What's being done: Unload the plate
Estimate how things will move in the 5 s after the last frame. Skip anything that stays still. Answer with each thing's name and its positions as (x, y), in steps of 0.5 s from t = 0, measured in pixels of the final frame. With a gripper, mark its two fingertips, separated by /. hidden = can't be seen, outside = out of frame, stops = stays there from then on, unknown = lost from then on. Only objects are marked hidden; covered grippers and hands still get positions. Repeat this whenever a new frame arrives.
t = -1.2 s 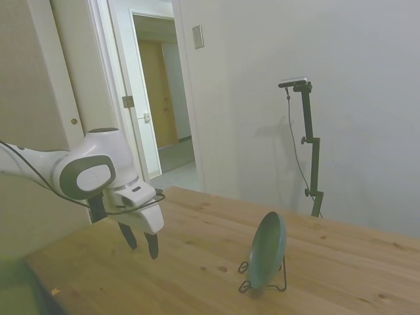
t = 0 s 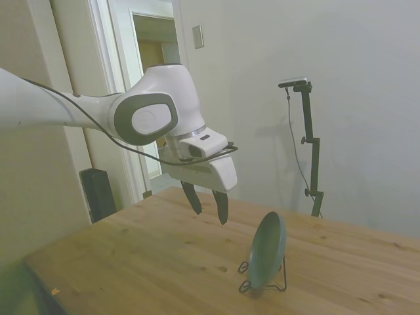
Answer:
green plate: (267, 251) (267, 251) (267, 251) (267, 251) (267, 251) (267, 251) (267, 250) (267, 250) (255, 234) (240, 215) (226, 196)
black wire plate stand: (264, 267) (264, 267) (264, 267) (264, 267) (264, 267) (264, 267) (263, 266) (262, 265) (259, 264) (256, 262) (252, 261)
gripper: (224, 221)/(201, 211) (261, 208)/(232, 202) (301, 217)/(269, 212) (299, 224)/(269, 220) (299, 225)/(269, 223) (300, 229)/(269, 226) (295, 229)/(274, 227) (288, 228)/(280, 227) (284, 226)/(284, 226) (279, 203)/(279, 203) (246, 188)/(246, 188)

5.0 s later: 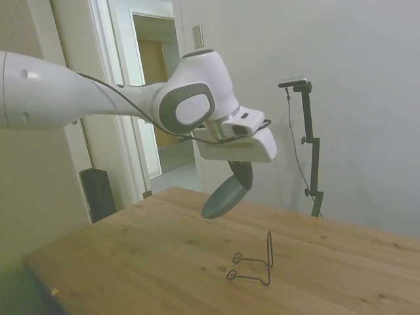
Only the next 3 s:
green plate: (226, 196) (227, 208) (228, 220) (229, 232) stops
gripper: (246, 188)/(246, 188) (254, 214)/(254, 214) (255, 230)/(255, 230) (245, 242)/(245, 242) (243, 242)/(243, 242) (244, 241)/(241, 239) (237, 217)/(229, 208)

